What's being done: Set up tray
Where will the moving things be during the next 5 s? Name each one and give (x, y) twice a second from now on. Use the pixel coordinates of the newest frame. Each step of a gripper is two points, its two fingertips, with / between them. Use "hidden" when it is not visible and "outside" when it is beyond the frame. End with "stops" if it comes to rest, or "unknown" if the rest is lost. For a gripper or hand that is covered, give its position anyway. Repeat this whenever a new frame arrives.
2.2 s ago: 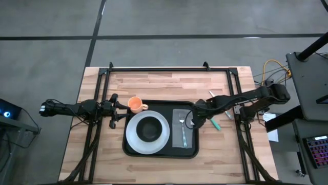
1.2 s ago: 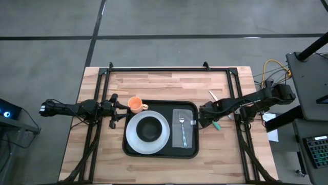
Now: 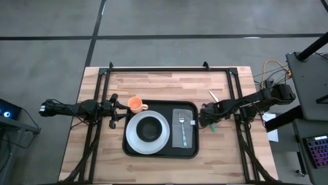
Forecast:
spoon with teal handle: (209, 117) (204, 115) (197, 116) (187, 117) (179, 121) (178, 126) (177, 129) stops
robot's right gripper: (209, 122)/(210, 121) (202, 120)/(203, 120) (197, 121)/(198, 120) (185, 122)/(186, 122) (178, 124)/(179, 124) (177, 130)/(178, 130) (176, 133)/(177, 133) (177, 133)/(178, 133) (177, 133)/(179, 133) stops

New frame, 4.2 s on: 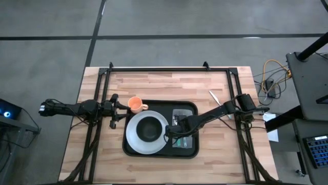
silver table knife: (220, 105) (220, 105) (220, 105) (220, 105) (220, 105) (220, 105) (220, 105) (220, 105) (220, 107) (218, 107) (213, 107)
robot's right gripper: (176, 133)/(180, 133) (176, 133)/(179, 133) (181, 130)/(184, 130) (189, 121)/(193, 120) (202, 116)/(207, 115) (211, 114)/(217, 113) (213, 107)/(219, 107) (216, 106)/(222, 106) (217, 109)/(223, 110) (217, 109)/(219, 109) (213, 109)/(213, 109)

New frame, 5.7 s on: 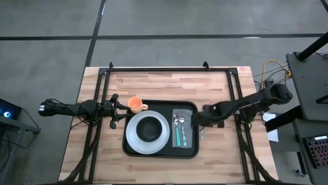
silver table knife: (203, 121) (197, 123) (192, 125) (187, 127) stops
robot's right gripper: (202, 124)/(202, 124) (191, 131)/(191, 131) (189, 131)/(189, 131) (186, 130)/(186, 130) (187, 132)/(187, 132) (186, 132)/(189, 132) (185, 132)/(190, 131) (180, 121)/(183, 119) (176, 118)/(179, 115) (177, 110)/(180, 107) (179, 107)/(181, 104)

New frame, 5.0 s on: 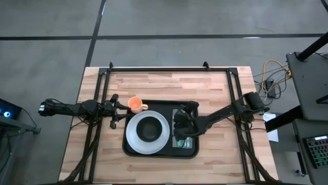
robot's right gripper: (179, 107)/(181, 104) (179, 112)/(180, 108) (198, 102)/(200, 98) (203, 100)/(204, 97) (212, 100)/(213, 97) (214, 106)/(214, 103) stops

